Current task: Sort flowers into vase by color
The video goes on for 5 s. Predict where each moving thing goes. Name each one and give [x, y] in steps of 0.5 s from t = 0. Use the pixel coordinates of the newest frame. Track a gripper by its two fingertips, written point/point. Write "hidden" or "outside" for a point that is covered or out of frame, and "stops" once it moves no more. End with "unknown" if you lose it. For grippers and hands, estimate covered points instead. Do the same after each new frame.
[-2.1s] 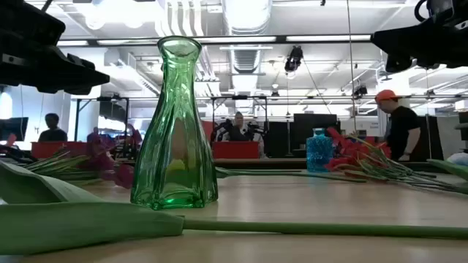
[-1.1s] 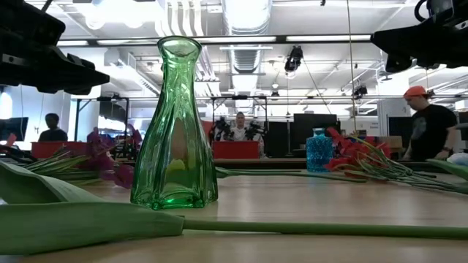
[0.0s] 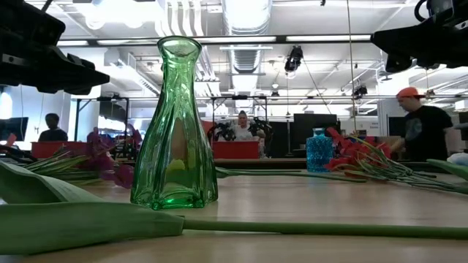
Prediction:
red flower bunch: [373, 162] [373, 162] [373, 162] [373, 162] [373, 162] [373, 162] [373, 162] [372, 162] [369, 162] [365, 162] [355, 147]
robot's left gripper: [106, 80]/[106, 80] [106, 80]/[105, 80] [108, 36]/[108, 36] outside [149, 22]/[149, 22] [140, 19]/[140, 19] [154, 26]/[154, 26] [155, 33]/[155, 33] [154, 37]/[154, 37] stops
robot's right gripper: [373, 44]/[372, 45] [373, 44]/[372, 45] [374, 42]/[372, 43] [375, 67]/[375, 69] [381, 78]/[383, 80] [366, 92]/[368, 94] [397, 122]/[408, 129] [385, 159]/[423, 167] [368, 172]/[394, 176] [378, 181]/[388, 182] [364, 160]/[365, 160]

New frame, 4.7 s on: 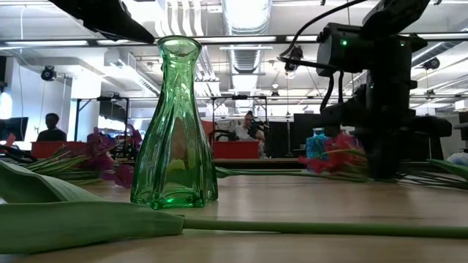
red flower bunch: [364, 162] [345, 130] [303, 62] [295, 35] [326, 37] [330, 45] [327, 57] [329, 70] [331, 74] [332, 76] [337, 71]
robot's left gripper: [153, 41]/[153, 41] [153, 40]/[153, 40] [157, 41]/[157, 41] [165, 38]/[165, 38] [166, 37]/[166, 37] [167, 37]/[167, 37] [167, 36]/[167, 36] [167, 36]/[167, 36] [167, 37]/[167, 37] [167, 37]/[167, 37] [145, 64]/[145, 64]
robot's right gripper: [377, 179]/[382, 179] [350, 136]/[351, 137] [297, 70]/[297, 71] [286, 16]/[286, 17] [329, 41]/[330, 41] [327, 50]/[327, 50] [320, 57]/[326, 58] [318, 74]/[333, 76] [333, 90]/[353, 94] [338, 99]/[356, 108] [365, 101]/[380, 117]

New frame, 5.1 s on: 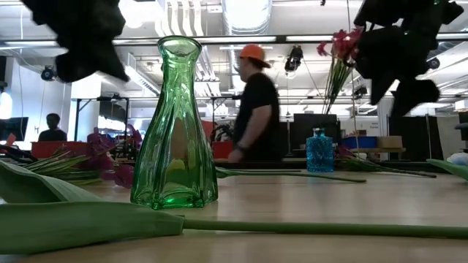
robot's left gripper: [125, 82]/[125, 82] [94, 102]/[94, 102] [104, 97]/[104, 97] [144, 52]/[144, 52] [136, 54]/[136, 54] [59, 45]/[59, 45] outside outside outside outside [102, 53]/[102, 53]
robot's right gripper: [376, 103]/[392, 120] [371, 71]/[388, 95] [354, 14]/[366, 38] outside/[349, 7] outside outside outside outside outside outside outside/[397, 44]

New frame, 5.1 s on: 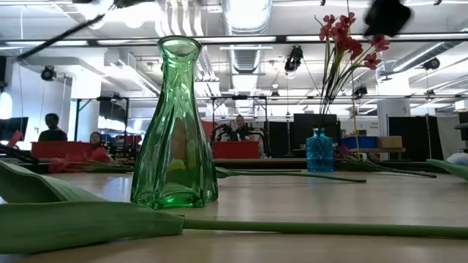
purple flower bunch: hidden hidden [259, 9] [269, 9] [286, 10] [295, 20] [296, 27] [288, 13] [301, 25] [319, 44] [312, 48]
robot's left gripper: outside outside outside outside outside outside [170, 6]/outside [161, 4]/outside outside outside outside
robot's right gripper: outside/[364, 34] outside outside outside outside [293, 15]/[293, 15] [295, 30]/[295, 31] [290, 3]/[290, 4] [295, 10]/[296, 11] [325, 49]/[326, 49] [310, 49]/[310, 49]

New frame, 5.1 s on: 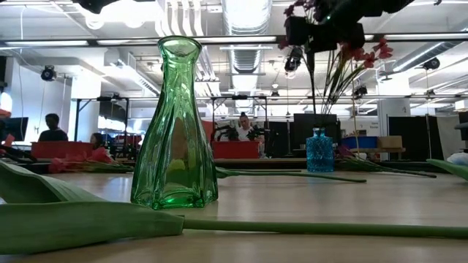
purple flower bunch: [309, 47] [308, 53] [307, 56] [306, 60] [305, 69] [302, 80] stops
pale blue tulip: [455, 167] [455, 167] [455, 167] [455, 167] [455, 167] [455, 167] [455, 167] [455, 167] [455, 167] [453, 166] [445, 166]
robot's left gripper: outside outside outside [131, 0]/outside [131, 6]/outside [132, 9]/outside [138, 25]/[139, 16] [143, 20]/[145, 9] [150, 20]/[152, 11] stops
robot's right gripper: [307, 52]/[308, 52] [306, 56]/[306, 56] [305, 62]/[305, 62] [304, 64]/[307, 63] [301, 67]/[313, 66] [298, 56]/[315, 56] [292, 30]/[304, 41] [320, 24]/[329, 41] [342, 14]/[352, 38] [461, 37]/outside outside

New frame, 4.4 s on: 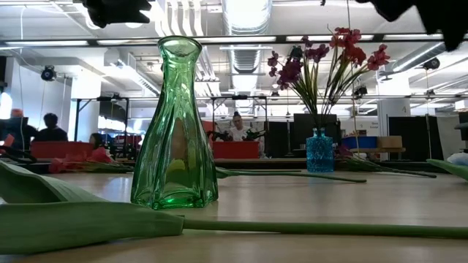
pale blue tulip: [455, 167] [447, 166] [439, 165] [403, 132] [349, 77] [295, 22] [216, 15] [195, 22] [189, 33] [190, 53] [190, 57]
robot's left gripper: [150, 20]/[152, 11] [150, 22]/[151, 13] [152, 25]/[153, 16] [155, 31]/[157, 23] [155, 32]/[157, 24] [157, 36]/[160, 27] stops
robot's right gripper: [438, 32]/[456, 47] outside outside outside outside outside outside outside outside outside outside

